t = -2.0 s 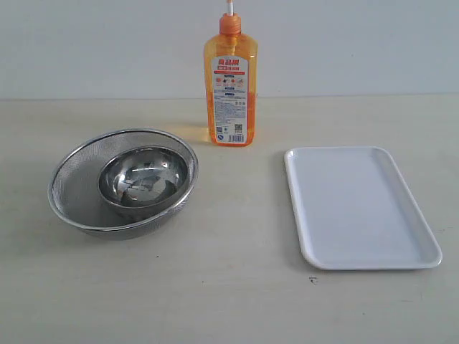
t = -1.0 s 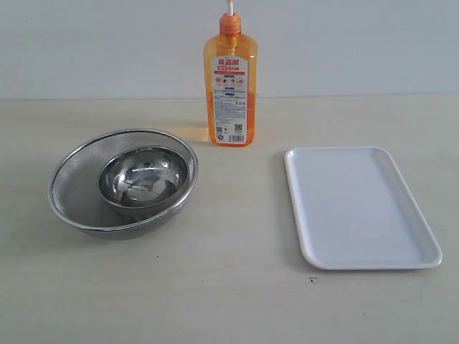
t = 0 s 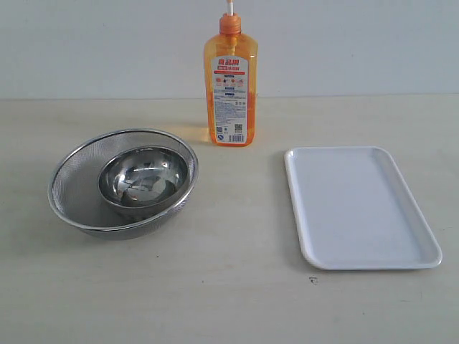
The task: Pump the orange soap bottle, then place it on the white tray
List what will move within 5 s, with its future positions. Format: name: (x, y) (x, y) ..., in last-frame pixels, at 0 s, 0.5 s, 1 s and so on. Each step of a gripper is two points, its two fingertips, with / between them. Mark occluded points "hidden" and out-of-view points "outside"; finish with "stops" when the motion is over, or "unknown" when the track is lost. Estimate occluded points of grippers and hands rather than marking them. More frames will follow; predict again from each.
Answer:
robot's right gripper: outside outside outside outside outside outside outside outside outside (452, 57)/(452, 57) (421, 82)/(421, 82)

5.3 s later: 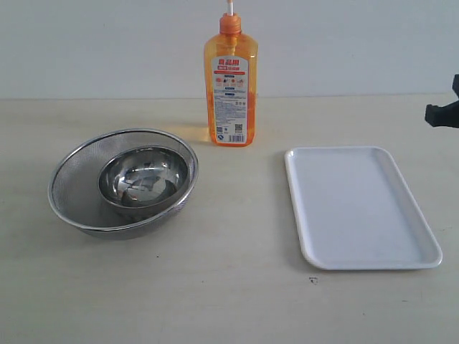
robot's right gripper: (456, 77)/(456, 77) (440, 55)/(440, 55) (391, 72)/(391, 72) (376, 69)/(376, 69) (375, 101)/(375, 101) (357, 98)/(357, 98) (315, 72)/(315, 72) (282, 91)/(288, 84) (281, 91)/(309, 71) (280, 85)/(309, 68) (269, 86)/(290, 60)

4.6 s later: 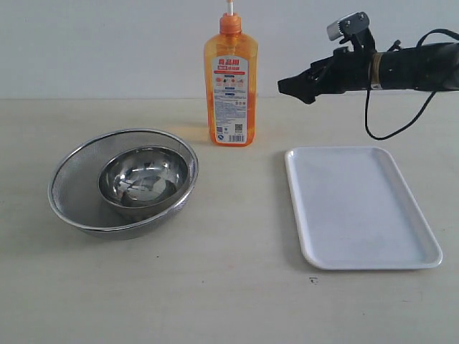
orange soap pump bottle: (230, 85) (230, 85) (230, 85) (230, 85) (230, 85) (230, 85) (229, 85) (229, 86) (223, 89) (218, 91) (214, 93)
robot's right gripper: (279, 83)/(308, 66) (268, 86)/(289, 59) (272, 76)/(285, 58) (272, 78)/(286, 61) (256, 89)/(269, 67) (248, 92)/(260, 66) (241, 80)/(253, 51) (228, 82)/(240, 54) (216, 88)/(227, 59) (199, 94)/(210, 63) (199, 94)/(210, 63)

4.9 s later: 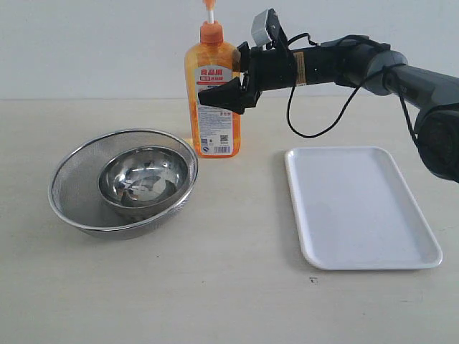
orange soap pump bottle: (214, 93) (214, 93) (214, 93) (214, 93) (214, 93) (214, 93) (213, 94) (217, 93) (223, 93) (227, 93) (230, 93)
robot's right gripper: (199, 94)/(210, 63) (199, 93)/(211, 63) (199, 92)/(211, 63) (199, 92)/(211, 63) (192, 86)/(207, 60) (192, 85)/(207, 59) (196, 81)/(208, 66) (198, 80)/(211, 66) (208, 77)/(219, 65) (215, 81)/(225, 68) (217, 81)/(226, 69)

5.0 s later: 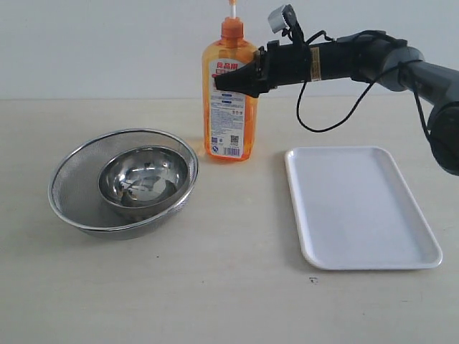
orange soap pump bottle: (230, 93) (240, 92) (247, 87) (245, 75) (244, 67) (260, 47) (273, 42) (278, 39) (257, 45) (262, 56) (263, 68)
robot's right gripper: (217, 81)/(226, 69) (227, 79)/(236, 68) (231, 71)/(243, 60) (240, 47)/(260, 39) (226, 45)/(249, 38) (242, 23)/(269, 17) (258, 14)/(287, 9) (259, 16)/(288, 7) (239, 20)/(267, 12) (241, 31)/(267, 23) (236, 47)/(259, 37)

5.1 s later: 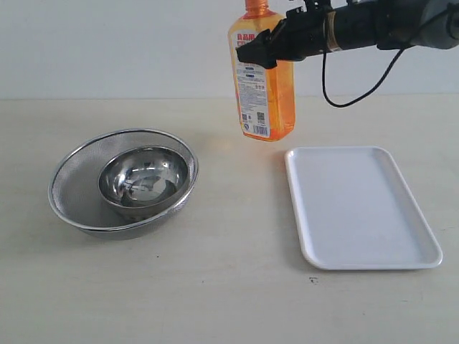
orange soap pump bottle: (263, 72) (266, 94) (258, 110) (252, 116) (249, 117) (245, 119) (241, 124) (237, 129) stops
robot's right gripper: (238, 48)/(261, 37) (235, 71)/(259, 55) (224, 89)/(254, 71) (225, 94)/(256, 77) (222, 86)/(254, 67) (223, 95)/(254, 79) (211, 110)/(242, 93) (212, 110)/(242, 93) (212, 110)/(242, 93) (212, 110)/(242, 93) (210, 113)/(240, 95)

